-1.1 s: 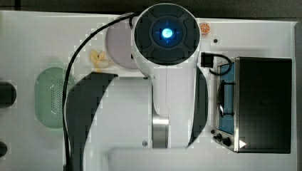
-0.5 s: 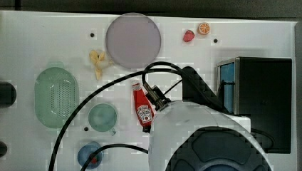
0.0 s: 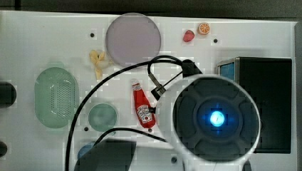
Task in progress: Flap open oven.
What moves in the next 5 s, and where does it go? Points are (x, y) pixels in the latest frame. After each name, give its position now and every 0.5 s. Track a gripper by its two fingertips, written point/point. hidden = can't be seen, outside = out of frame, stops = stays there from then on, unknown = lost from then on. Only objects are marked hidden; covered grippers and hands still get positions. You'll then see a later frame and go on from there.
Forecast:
blue oven door with black handle: (227, 98) (227, 98) (227, 98) (227, 98) (227, 98) (227, 98) (226, 98) (220, 98) (204, 97) (201, 97) (201, 97)
gripper: (175, 117)/(168, 107) (200, 112)/(191, 104) (232, 102)/(223, 98) (243, 102)/(235, 101) (236, 103)/(229, 102) (235, 104)/(228, 103) (231, 101)/(223, 101) (213, 98)/(206, 99) (191, 97)/(185, 98) (182, 100)/(177, 101) (178, 94)/(172, 93)

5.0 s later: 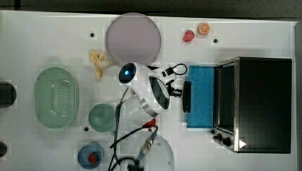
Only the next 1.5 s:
gripper: (179, 95)/(173, 94) (163, 81)/(158, 76) (171, 95)/(164, 87) (174, 108)/(167, 99)

